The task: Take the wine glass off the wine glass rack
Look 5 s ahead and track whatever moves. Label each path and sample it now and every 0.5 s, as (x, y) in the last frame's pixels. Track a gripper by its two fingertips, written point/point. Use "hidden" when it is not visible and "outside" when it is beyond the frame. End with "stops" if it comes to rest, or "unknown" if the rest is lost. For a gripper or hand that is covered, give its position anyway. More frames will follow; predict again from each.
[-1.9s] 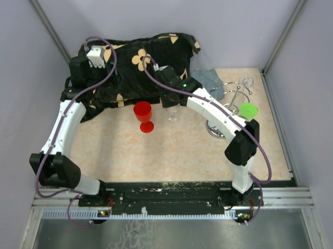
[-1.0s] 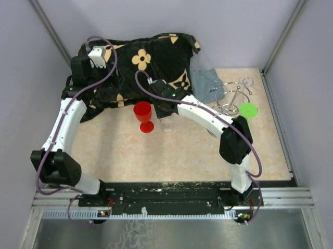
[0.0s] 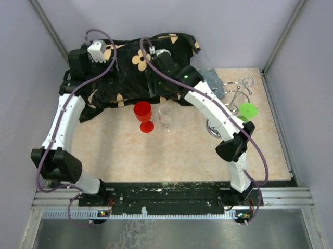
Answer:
robot's left gripper: (109, 72)/(126, 73) (139, 55)/(151, 56) (157, 66)/(167, 65) (159, 75)/(168, 73) (159, 76)/(168, 75) (158, 78)/(168, 78) (159, 80)/(169, 80) stops
robot's right gripper: (152, 92)/(165, 90) (215, 63)/(230, 67) (256, 69)/(267, 78) (253, 69)/(261, 80) (254, 77)/(259, 87) (254, 76)/(256, 81) (253, 76)/(254, 80) (252, 78)/(252, 80) (250, 79)/(250, 80) (250, 79)/(250, 79) (254, 77)/(254, 78)

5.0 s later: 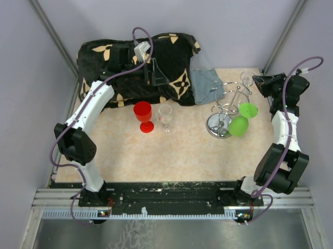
tall clear flute glass: (241, 94) (246, 92) (250, 89) (255, 72) (250, 59) (231, 54) (210, 51) (195, 59) (187, 64) (185, 63) (181, 61)
robot's left gripper: (159, 80)/(169, 81) (159, 80)/(169, 81) (159, 80)/(169, 81) (157, 77)/(167, 78) (155, 80)/(165, 79) (150, 69)/(156, 64) (156, 65)/(157, 60) (164, 61)/(162, 59) (167, 64)/(164, 62) (170, 66)/(167, 64) (170, 67)/(167, 65)
robot's right gripper: (254, 77)/(254, 78) (258, 76)/(258, 76) (261, 75)/(261, 75) (268, 60)/(268, 61) (270, 49)/(269, 49) (260, 41)/(260, 41) (235, 50)/(235, 50) (220, 57)/(220, 57) (215, 58)/(214, 58) (211, 59)/(211, 59) (210, 59)/(210, 59)

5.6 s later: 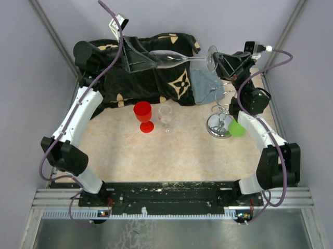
tall clear flute glass: (176, 59) (169, 57) (161, 56) (135, 54) (121, 69) (105, 95) (112, 118) (128, 126) (139, 130) stops
robot's left gripper: (162, 62)/(158, 64) (156, 63)/(155, 63) (146, 59)/(146, 59) (124, 58)/(124, 58) (112, 76)/(113, 77) (101, 102)/(102, 103) (106, 121)/(108, 121) (125, 128)/(126, 128) (139, 131)/(140, 132) (140, 129)/(141, 130) (139, 125)/(144, 130)
robot's right gripper: (213, 53)/(213, 52) (210, 46)/(209, 46) (208, 49)/(199, 50) (215, 55)/(204, 56) (211, 44)/(217, 46) (211, 58)/(224, 64) (213, 59)/(226, 66) (217, 61)/(231, 70) (219, 65)/(234, 75) (224, 68)/(239, 77) (223, 68)/(238, 77)

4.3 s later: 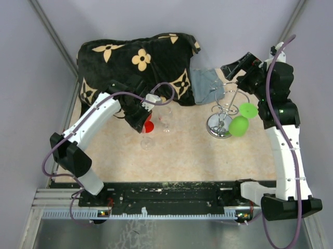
green wine glass: (242, 120) (242, 120) (242, 120) (242, 120) (242, 120) (242, 120) (242, 120) (242, 119) (242, 118) (248, 116) (252, 118)
robot's left gripper: (140, 131)/(141, 132) (139, 126)/(143, 131) (142, 112)/(148, 119) (146, 94)/(153, 100) (141, 78)/(148, 80) (137, 70)/(142, 69) (140, 69)/(143, 66) (140, 71)/(143, 68) (140, 72)/(143, 70) stops
robot's right gripper: (223, 67)/(238, 76) (224, 67)/(239, 77) (231, 69)/(246, 80) (260, 73)/(273, 89) (264, 96)/(272, 115) (250, 114)/(249, 130) (252, 114)/(249, 125) (253, 113)/(252, 117) (253, 115)/(253, 115) (255, 113)/(255, 114) (262, 111)/(262, 112)

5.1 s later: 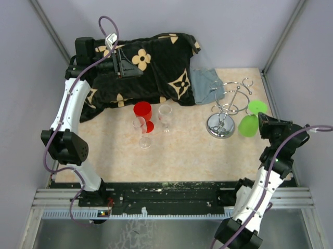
green wine glass: (252, 119) (270, 118) (283, 82) (233, 21) (188, 34) (162, 46) (152, 54) (149, 55) (152, 54) (148, 53) (142, 50)
robot's left gripper: (140, 75)/(143, 72) (140, 74)/(143, 72) (140, 74)/(143, 72) (143, 80)/(144, 76) (144, 60)/(142, 58) (145, 56)/(142, 54) (145, 54)/(142, 53) (140, 55)/(138, 55) (134, 54)/(132, 54) (133, 54)/(133, 54) (127, 52)/(127, 52)
robot's right gripper: (261, 113)/(261, 114) (276, 112)/(276, 112) (289, 79)/(289, 80) (245, 27)/(245, 27) (194, 38)/(194, 38) (180, 52)/(180, 52) (169, 59)/(169, 59) (171, 57)/(171, 58) (183, 52)/(183, 52) (180, 52)/(179, 52) (181, 55)/(172, 57)

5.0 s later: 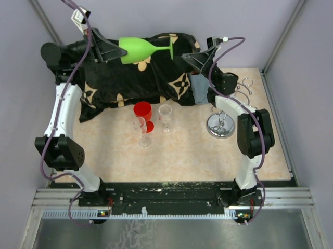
green wine glass: (142, 50) (114, 44) (124, 66) (160, 107) (162, 119) (163, 130) (162, 138) (163, 138) (163, 136) stops
robot's left gripper: (126, 51)/(126, 51) (97, 42)/(97, 42) (125, 70)/(125, 70) (156, 113)/(156, 113) (158, 125)/(158, 125) (160, 133)/(160, 133) (163, 140)/(163, 140) (163, 141)/(163, 141) (164, 139)/(164, 139) (164, 137)/(165, 141) (168, 129)/(170, 135)
robot's right gripper: (182, 55)/(173, 57) (186, 54)/(184, 51) (203, 56)/(218, 61) (229, 73)/(248, 84) (244, 82)/(263, 95) (246, 84)/(264, 98) (245, 85)/(264, 99) (245, 85)/(264, 99) (246, 85)/(265, 99) (248, 86)/(266, 100) (243, 87)/(262, 100)

